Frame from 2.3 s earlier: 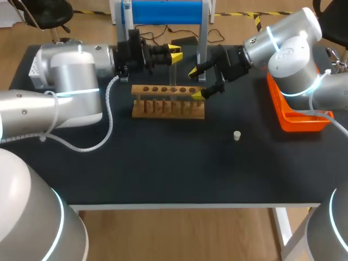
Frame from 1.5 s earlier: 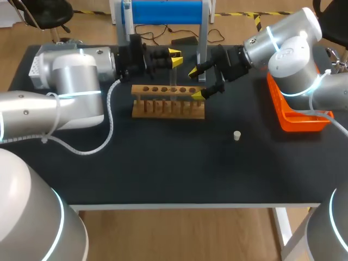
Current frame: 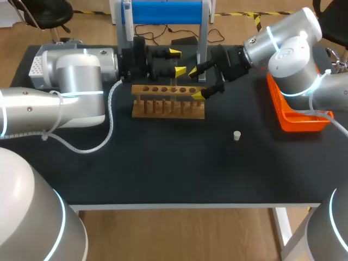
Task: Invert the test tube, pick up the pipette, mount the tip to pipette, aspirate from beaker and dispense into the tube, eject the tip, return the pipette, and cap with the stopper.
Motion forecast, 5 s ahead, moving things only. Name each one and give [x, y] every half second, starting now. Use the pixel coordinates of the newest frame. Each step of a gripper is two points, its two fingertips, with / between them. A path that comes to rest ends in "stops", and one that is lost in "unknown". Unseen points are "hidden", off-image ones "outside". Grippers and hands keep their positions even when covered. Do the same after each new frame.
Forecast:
robot's left gripper: [182, 54]/[186, 67] [175, 48]/[181, 63] [148, 44]/[156, 59] [131, 41]/[140, 58] [131, 41]/[140, 58] [104, 41]/[116, 56] [49, 48]/[67, 57] [22, 59]/[45, 64] stops

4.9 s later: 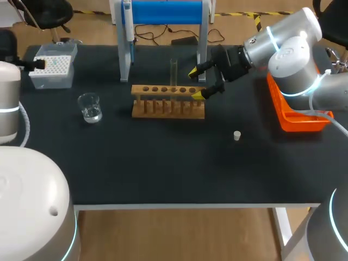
robot's left gripper: [20, 59]/[44, 62] [24, 55]/[48, 57] [33, 53]/[55, 54] [41, 56]/[64, 57] [46, 57]/[61, 57] [47, 58]/[59, 58] [49, 58]/[59, 59] [49, 59]/[59, 59] stops

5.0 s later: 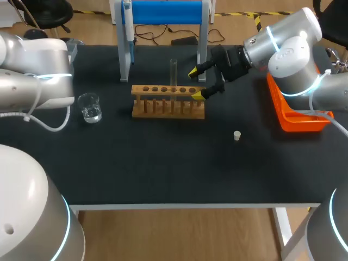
translucent blue pipette tip: hidden hidden hidden hidden hidden hidden [60, 46] [60, 46] [70, 45] [104, 42] [134, 58]
robot's left gripper: [52, 60]/[58, 60] [54, 60]/[56, 60] [53, 59]/[55, 59] [52, 54]/[54, 54] [48, 48]/[50, 48] [46, 38]/[48, 38] [62, 34]/[64, 35] [56, 35]/[57, 36] [67, 35]/[68, 36] [104, 33]/[105, 34] [136, 48]/[137, 49]

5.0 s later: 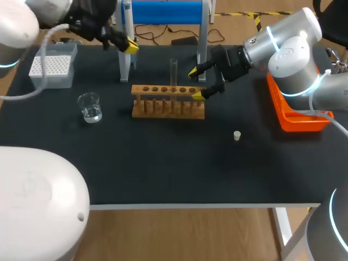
translucent blue pipette tip: [134, 58] [157, 62] [160, 62] stops
robot's left gripper: [136, 48]/[137, 49] [160, 51]/[160, 53] [164, 52]/[165, 53] stops
robot's right gripper: [191, 97]/[188, 79] [191, 97]/[188, 79] [191, 97]/[188, 79] [191, 97]/[188, 79] [191, 97]/[188, 79] [193, 97]/[191, 78] [204, 96]/[202, 74] [209, 96]/[206, 72] [186, 88]/[184, 66] [169, 80]/[167, 60] [158, 76]/[156, 56]

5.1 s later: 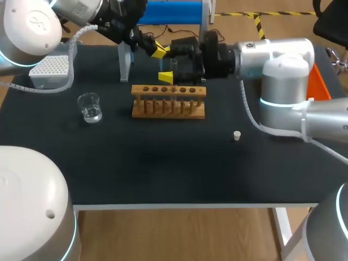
translucent blue pipette tip: [161, 63] [161, 63] [161, 63] [161, 63] [161, 63] [161, 63] [168, 64] [198, 69] [239, 81] [262, 90] [260, 93]
robot's left gripper: [164, 52]/[165, 54] [164, 52]/[165, 54] [164, 52]/[165, 54] [164, 52]/[165, 54] [164, 52]/[165, 54] [164, 53]/[165, 54] [163, 48]/[166, 58] [161, 44]/[167, 62] stops
robot's right gripper: [156, 75]/[155, 55] [154, 71]/[152, 58] [155, 69]/[153, 60] [154, 67]/[152, 59] [154, 67]/[153, 61] [153, 65]/[153, 64] [156, 66]/[155, 65] [189, 72]/[189, 70] [231, 84]/[230, 82] [253, 93]/[252, 92] [251, 96]/[250, 95]

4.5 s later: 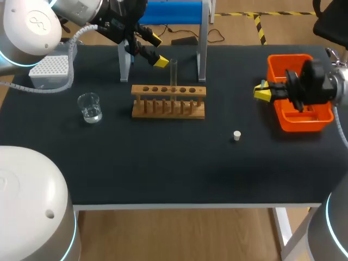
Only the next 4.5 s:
robot's left gripper: [161, 44]/[167, 62] [161, 44]/[167, 62] [161, 44]/[167, 62] [161, 44]/[167, 62] [136, 42]/[148, 55] [101, 34]/[121, 41] [107, 33]/[132, 32] [107, 26]/[133, 23] [112, 21]/[138, 19] [115, 20]/[141, 18]

